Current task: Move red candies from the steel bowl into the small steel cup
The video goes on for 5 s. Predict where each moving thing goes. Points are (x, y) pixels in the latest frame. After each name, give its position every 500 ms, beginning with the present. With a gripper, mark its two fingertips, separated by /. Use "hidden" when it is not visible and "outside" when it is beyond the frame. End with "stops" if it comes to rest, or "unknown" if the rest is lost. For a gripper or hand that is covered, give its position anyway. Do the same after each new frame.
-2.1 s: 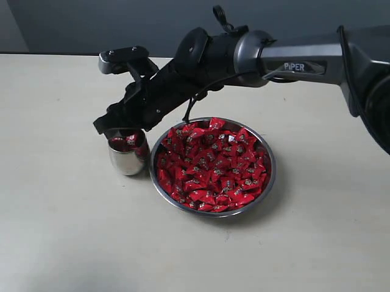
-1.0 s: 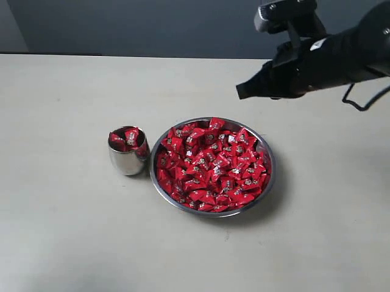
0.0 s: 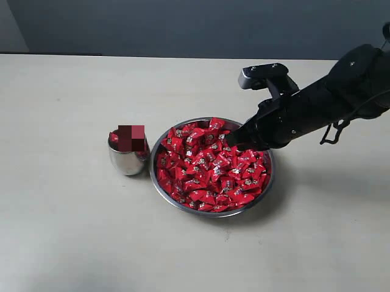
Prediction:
robot's right gripper: (238, 146)/(238, 146) (225, 124)/(225, 124) (207, 131)/(220, 128) (206, 135)/(221, 132) (204, 133)/(219, 130) (196, 138)/(211, 134) (201, 138)/(211, 135) (207, 137)/(208, 137) (208, 137)/(208, 137) (208, 141)/(208, 141) (203, 144)/(214, 140)

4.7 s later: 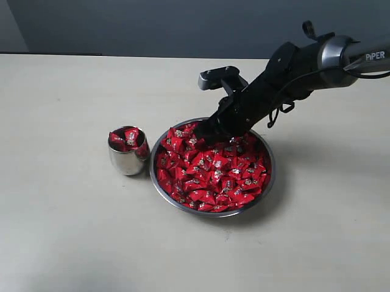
red wrapped candy: (206, 141) (206, 140) (205, 138) (208, 129) (210, 118) (193, 116) (154, 122) (125, 130) (127, 138) stops
robot's right gripper: (206, 142)/(211, 141) (203, 143)/(214, 139) (210, 141)/(210, 141) (215, 126)/(215, 126) (213, 113)/(214, 113) (198, 110)/(199, 110) (150, 110)/(150, 110) (127, 132)/(128, 132) (129, 134)/(130, 133) (117, 140)/(138, 131) (123, 115)/(134, 110)

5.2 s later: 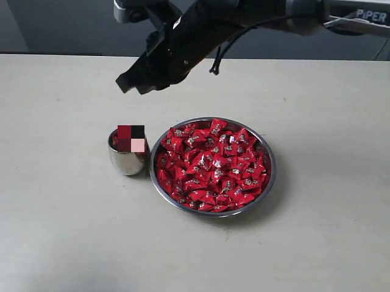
red wrapped candy: (220, 161) (220, 161) (220, 161) (220, 161) (220, 162) (220, 162) (219, 162) (217, 162) (215, 162) (212, 162) (211, 159)
robot's right gripper: (138, 90)/(138, 90) (185, 78)/(185, 78) (237, 126)/(237, 126) (233, 154)/(233, 154) (220, 155)/(221, 155) (212, 158)/(228, 152) (213, 157)/(229, 152) (210, 157)/(226, 152) (210, 162)/(226, 157) (218, 162)/(218, 162) (218, 160)/(218, 160)

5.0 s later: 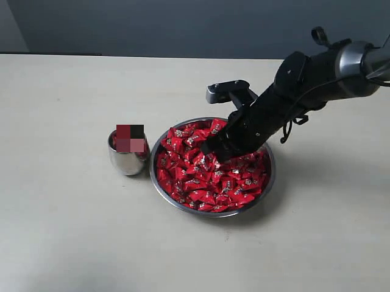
red wrapped candy: (211, 159) (211, 143) (211, 128) (195, 119) (156, 121) (125, 125) (125, 135) (127, 139) stops
robot's right gripper: (218, 160)/(218, 160) (224, 115)/(224, 115) (221, 115)/(221, 115) (204, 107)/(204, 107) (163, 102)/(163, 102) (119, 120)/(119, 120) (123, 125)/(123, 125) (114, 132)/(135, 125) (117, 128)/(136, 121) (151, 85)/(151, 85) (215, 104)/(215, 104)

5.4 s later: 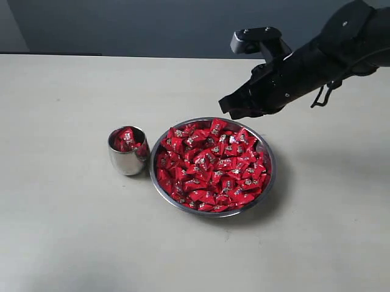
red wrapped candy: (204, 159) (204, 159) (204, 159) (204, 159) (204, 160) (203, 163) (201, 165) (201, 166) hidden hidden hidden
robot's right gripper: (232, 114)/(232, 114) (193, 155)/(193, 155) (194, 160)/(207, 154) (196, 154)/(210, 148) (190, 151)/(204, 146) (196, 163)/(209, 158) (199, 165)/(211, 160) (197, 168)/(209, 164) (196, 173)/(208, 168) (199, 173)/(206, 170) (208, 146)/(215, 142)

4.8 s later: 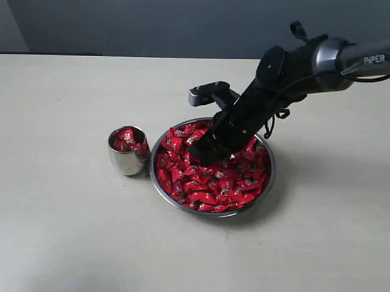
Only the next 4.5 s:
red wrapped candy: hidden (223, 126) (194, 123) (158, 119) (136, 126) (130, 136) stops
robot's right gripper: (202, 163)/(209, 160) (216, 127)/(224, 124) (189, 109)/(197, 108) (147, 113)/(155, 111) (122, 125)/(130, 123) (121, 130)/(129, 128) (115, 131)/(135, 125) (128, 116)/(148, 110) (160, 102)/(160, 102) (198, 92)/(198, 91)

